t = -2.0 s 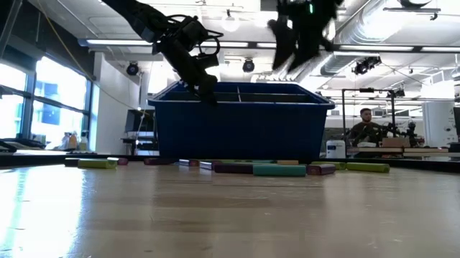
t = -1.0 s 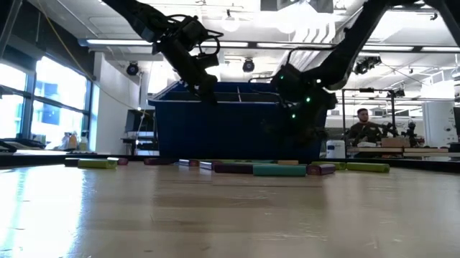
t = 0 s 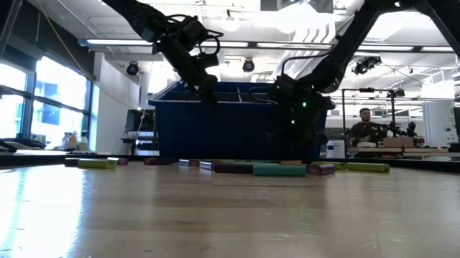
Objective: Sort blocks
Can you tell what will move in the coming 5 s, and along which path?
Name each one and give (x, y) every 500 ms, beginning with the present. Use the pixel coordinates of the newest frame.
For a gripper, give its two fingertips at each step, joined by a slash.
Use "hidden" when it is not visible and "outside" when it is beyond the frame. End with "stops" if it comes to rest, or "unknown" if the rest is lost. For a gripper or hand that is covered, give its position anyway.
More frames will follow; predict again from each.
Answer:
tan wooden block: (289, 163) (287, 163) (286, 163) (283, 158) (279, 106) (284, 84) hidden hidden hidden hidden hidden
robot's right gripper: (278, 169)/(291, 169) (269, 138)/(277, 135) (262, 165)/(262, 162) (272, 185)/(270, 183) (262, 105)/(264, 105) (273, 92)/(277, 92) (268, 85)/(278, 88) (252, 31)/(260, 43) (263, 8)/(273, 23) (263, 5)/(273, 22) (262, 4)/(272, 21)

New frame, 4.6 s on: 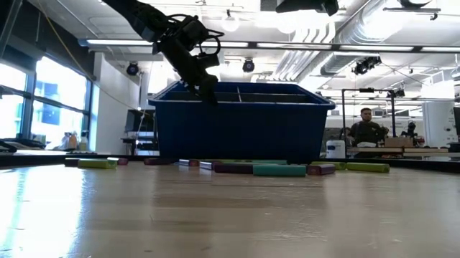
brown wooden block: (211, 166) (211, 166) (211, 166) (211, 166) (212, 164) (215, 161) (217, 162) (218, 162) (226, 138) (239, 98) (253, 58)
robot's right gripper: (262, 5)/(273, 22) (262, 3)/(270, 20) (232, 60)/(241, 72) (206, 138)/(223, 140) (204, 171)/(222, 174) (212, 171)/(217, 171) (232, 56)/(232, 56) (227, 106)/(229, 107) (215, 172)/(222, 170) (220, 176)/(224, 175) (250, 70)/(253, 71)

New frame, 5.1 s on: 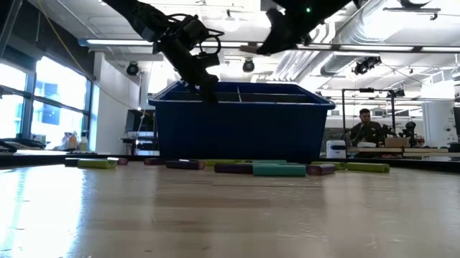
brown wooden block: (255, 50) (282, 85) hidden hidden hidden hidden hidden hidden hidden hidden hidden
robot's right gripper: (257, 64)/(260, 65) (281, 98)/(285, 98) (277, 96)/(286, 97) (247, 66)/(256, 68) (234, 39)/(243, 46) (253, 42)/(262, 54) (252, 78)/(262, 89) (244, 70)/(253, 81) (242, 78)/(251, 87) (227, 77)/(235, 86) (225, 71)/(233, 80)

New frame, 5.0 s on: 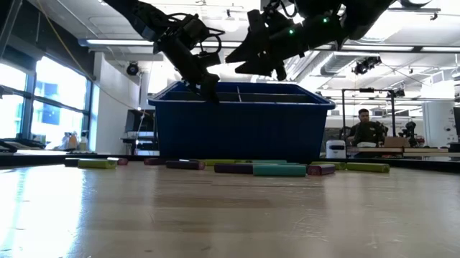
robot's left gripper: (214, 102)/(218, 104) (214, 102)/(218, 104) (214, 102)/(218, 104) (214, 102)/(218, 104) (199, 103)/(205, 105) (196, 73)/(202, 73) (193, 54)/(199, 57) (185, 64)/(193, 65) (197, 56)/(204, 56) (203, 65)/(209, 63) (196, 87)/(201, 84)
robot's right gripper: (225, 71)/(233, 80) (220, 62)/(227, 72) (223, 70)/(230, 80) (212, 114)/(220, 119) (210, 140)/(220, 141) (236, 113)/(243, 113) (277, 62)/(282, 63) (283, 79)/(290, 82) (286, 87)/(292, 88) (260, 68)/(266, 74) (239, 114)/(249, 118)

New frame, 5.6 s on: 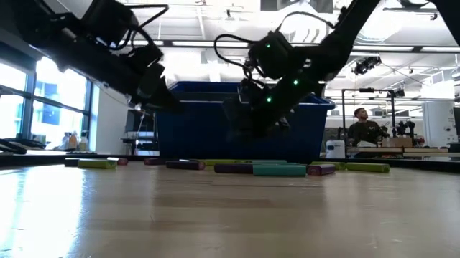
blue plastic bin: (241, 122) (241, 122) (241, 122) (241, 122) (241, 122) (240, 123) (240, 117) (239, 112) stops
robot's left gripper: (181, 110)/(186, 108) (197, 128)/(198, 128) (212, 147)/(212, 147) (214, 147)/(214, 147) (213, 152)/(213, 152) (214, 152)/(214, 152) (211, 159)/(211, 159) (206, 163)/(206, 163) (207, 124)/(207, 124) (215, 70)/(217, 69) (213, 60)/(217, 57)
robot's right gripper: (225, 148)/(237, 150) (214, 112)/(225, 115) (232, 59)/(242, 63) (236, 59)/(246, 63) (234, 60)/(245, 65) (233, 58)/(244, 63) (233, 58)/(244, 63) (238, 64)/(248, 67) (252, 50)/(262, 54) (257, 65)/(265, 67) (253, 71)/(260, 74)

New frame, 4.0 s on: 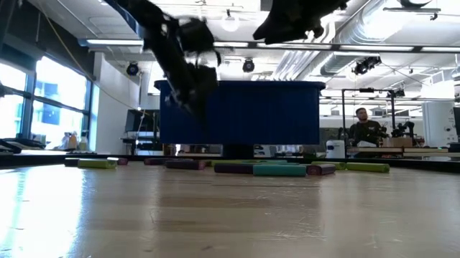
blue plastic bin: (239, 112) (239, 111) (239, 110) (239, 111) (239, 110) (239, 110) (239, 116) (238, 124) stops
robot's left gripper: (207, 124)/(207, 124) (215, 70)/(217, 69) (213, 60)/(217, 57) (218, 79)/(220, 77) (229, 71)/(232, 71) (224, 72)/(228, 71) (218, 84)/(221, 83) (213, 95)/(215, 95) (215, 100)/(216, 100) stops
robot's right gripper: (252, 50)/(262, 54) (257, 65)/(265, 67) (253, 71)/(260, 74) (253, 92)/(260, 94) (251, 92)/(258, 94) (251, 91)/(257, 93) (250, 91)/(257, 93) (253, 94)/(259, 97) (253, 95)/(259, 97) (257, 98)/(263, 98) (268, 108)/(274, 106)

